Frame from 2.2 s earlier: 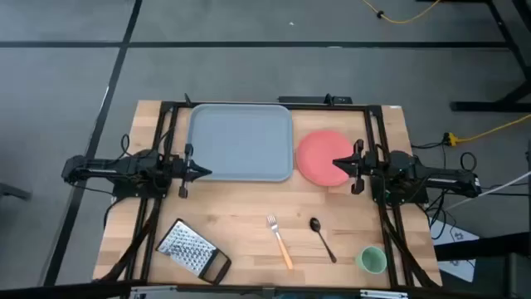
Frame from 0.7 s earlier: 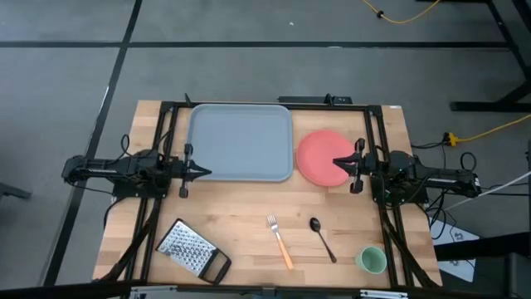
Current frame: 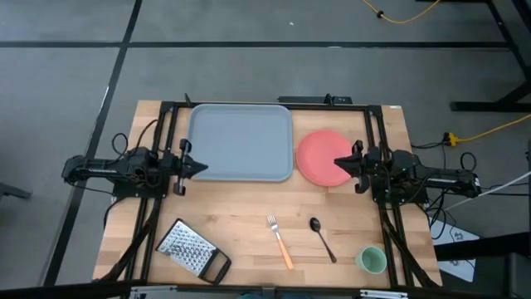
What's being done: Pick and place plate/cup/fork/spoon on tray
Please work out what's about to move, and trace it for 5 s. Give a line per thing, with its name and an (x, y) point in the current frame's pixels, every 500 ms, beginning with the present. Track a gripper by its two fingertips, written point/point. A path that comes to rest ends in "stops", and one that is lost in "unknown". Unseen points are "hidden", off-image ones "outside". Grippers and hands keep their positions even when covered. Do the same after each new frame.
robot's left gripper: (208, 166)/(208, 166) (210, 153)/(210, 153) (209, 148)/(209, 148) (209, 155)/(209, 155) stops
robot's right gripper: (335, 162)/(335, 160) (336, 173)/(335, 171) (336, 160)/(336, 159) (378, 156)/(377, 154) (336, 145)/(337, 143) (321, 169)/(321, 167) (320, 183)/(320, 181) (322, 182)/(322, 180) (322, 179)/(323, 177) (322, 185)/(325, 177) (312, 188)/(315, 180)

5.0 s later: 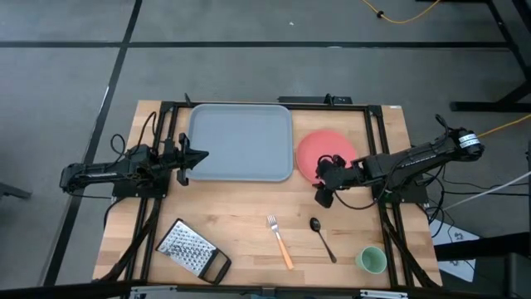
pink plate: (326, 158) (326, 158) (326, 158) (321, 150) (308, 132) (280, 126) (241, 138) stops
robot's right gripper: (312, 188)/(315, 180) (314, 199)/(316, 191) (318, 192)/(320, 184) (319, 185)/(321, 177) (323, 163)/(323, 163) (264, 152)/(264, 152) (245, 158)/(245, 158) (247, 164)/(247, 162) (244, 168)/(244, 165) (241, 166)/(242, 163) (277, 158)/(277, 156)

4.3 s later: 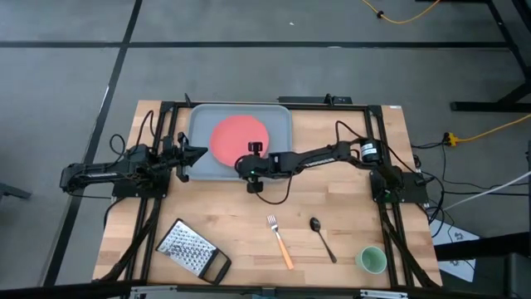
robot's right gripper: (242, 166)/(243, 164) (256, 158)/(255, 156) (309, 184)/(310, 181) (332, 231)/(333, 228) (366, 257)/(366, 253) (388, 254)/(388, 251) (389, 264)/(389, 260) (387, 254)/(387, 250) (380, 260)/(380, 254) (375, 260)/(374, 255) (376, 241)/(376, 236)

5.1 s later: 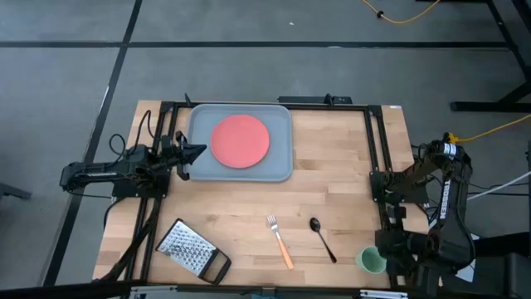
green cup: (371, 260) (368, 265) (365, 271) (364, 272) (364, 272) (364, 272) (365, 269) (357, 224) (319, 138) (294, 114) (275, 107)
robot's right gripper: (377, 236)/(377, 231) (378, 247)/(378, 243) (378, 250)/(378, 245) (372, 260)/(372, 255) (369, 263)/(369, 258) (367, 261)/(367, 257) (366, 260)/(366, 257) (357, 218)/(357, 218) (334, 133)/(334, 133) (282, 111)/(282, 110) (275, 89)/(275, 88)

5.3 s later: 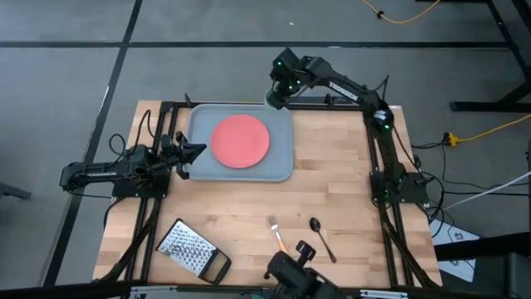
green cup: (276, 102) (277, 107) (277, 112) (278, 116) (278, 118) (278, 119) (278, 119) (278, 119) (278, 119) hidden (278, 119)
robot's right gripper: (279, 93)/(279, 93) (282, 106)/(283, 106) (281, 109)/(282, 109) (281, 109)/(282, 109) (283, 114)/(284, 114) (281, 112)/(282, 111) (280, 112)/(282, 110) (280, 113)/(282, 110) (277, 107)/(280, 104) (287, 128)/(289, 125) (276, 174)/(275, 169)

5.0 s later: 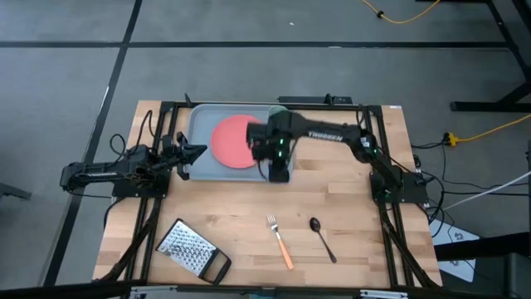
robot's right gripper: (276, 174)/(275, 169) (291, 193)/(289, 189) (333, 217)/(334, 213) (332, 228)/(335, 225) (321, 229)/(324, 226) (315, 225)/(317, 222) (308, 224)/(311, 221) (312, 272)/(313, 269) (325, 262)/(329, 258) (321, 240)/(325, 237) (321, 239)/(326, 237)

